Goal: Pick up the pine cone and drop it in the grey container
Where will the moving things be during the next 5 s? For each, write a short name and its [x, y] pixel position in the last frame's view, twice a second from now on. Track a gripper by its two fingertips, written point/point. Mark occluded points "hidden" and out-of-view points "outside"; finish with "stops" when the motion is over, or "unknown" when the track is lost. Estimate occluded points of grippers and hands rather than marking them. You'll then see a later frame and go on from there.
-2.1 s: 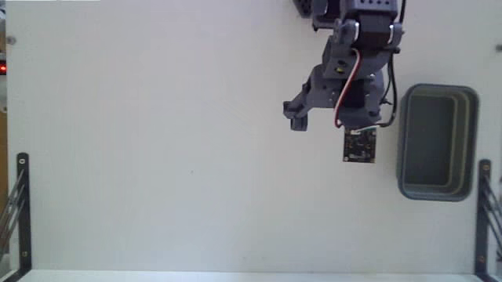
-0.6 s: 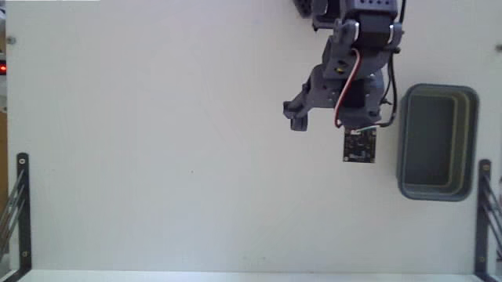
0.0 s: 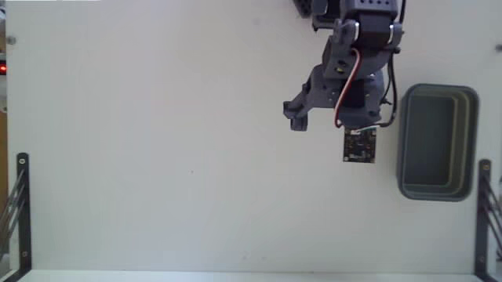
brown pine cone: hidden [260, 186] [286, 190] stops

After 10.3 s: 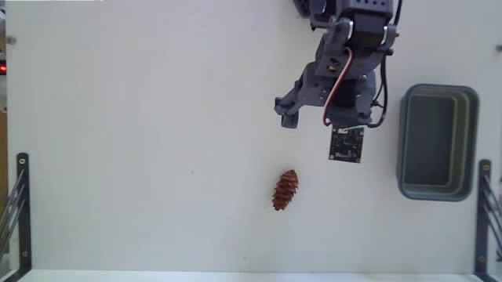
gripper: [329, 117]/[334, 54] [327, 122]/[333, 58] [321, 147]/[327, 83] [317, 172]/[323, 107] [308, 180]/[317, 116] [304, 186]/[314, 122] [302, 197]/[312, 133] [302, 198]/[312, 134] stops

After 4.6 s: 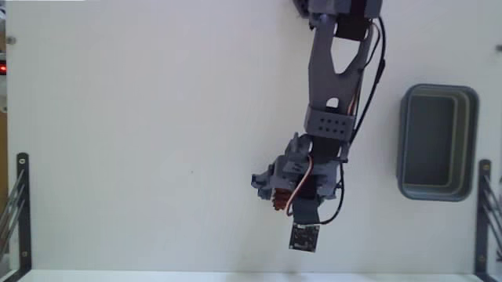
gripper: [300, 198]/[309, 138] [299, 196]/[308, 136] [299, 196]/[308, 136] [299, 196]/[308, 137] [298, 196]/[307, 140] [298, 196]/[306, 143] [298, 196]/[306, 146] [298, 197]/[305, 149] [298, 197]/[305, 152] [297, 197]/[304, 156] [297, 197]/[303, 160]

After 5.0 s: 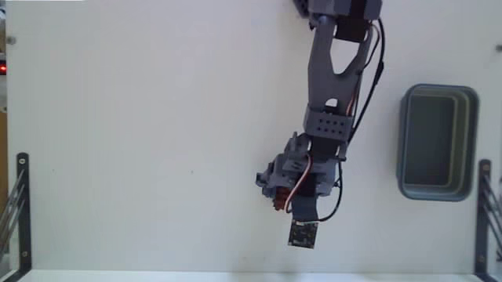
brown pine cone: [286, 190] [286, 190] [287, 190] [288, 190] [289, 191] [290, 192] [290, 192] [290, 192] [290, 192] [291, 193] [293, 198]
gripper: [297, 197]/[303, 160] [297, 198]/[303, 163] [297, 198]/[302, 166] [297, 198]/[302, 170] [297, 198]/[301, 173] [297, 198]/[300, 177] [297, 198]/[300, 179] [297, 198]/[299, 181] [297, 198]/[299, 181] [298, 196]/[301, 179] [301, 204]/[304, 185]

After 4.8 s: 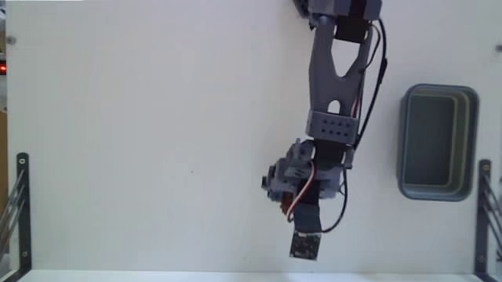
brown pine cone: [292, 195] [295, 202] [296, 204] [303, 206] [328, 202] [364, 193] [397, 180] [425, 163] [436, 159] [440, 156] [432, 150]
gripper: [299, 202]/[302, 183] [303, 208]/[306, 189] [305, 211]/[308, 191] [309, 212]/[312, 192] [336, 210]/[336, 190] [379, 200]/[375, 180] [415, 183]/[407, 163] [446, 164]/[434, 147] [460, 156]/[447, 139] [460, 156]/[447, 139] [464, 153]/[417, 94]

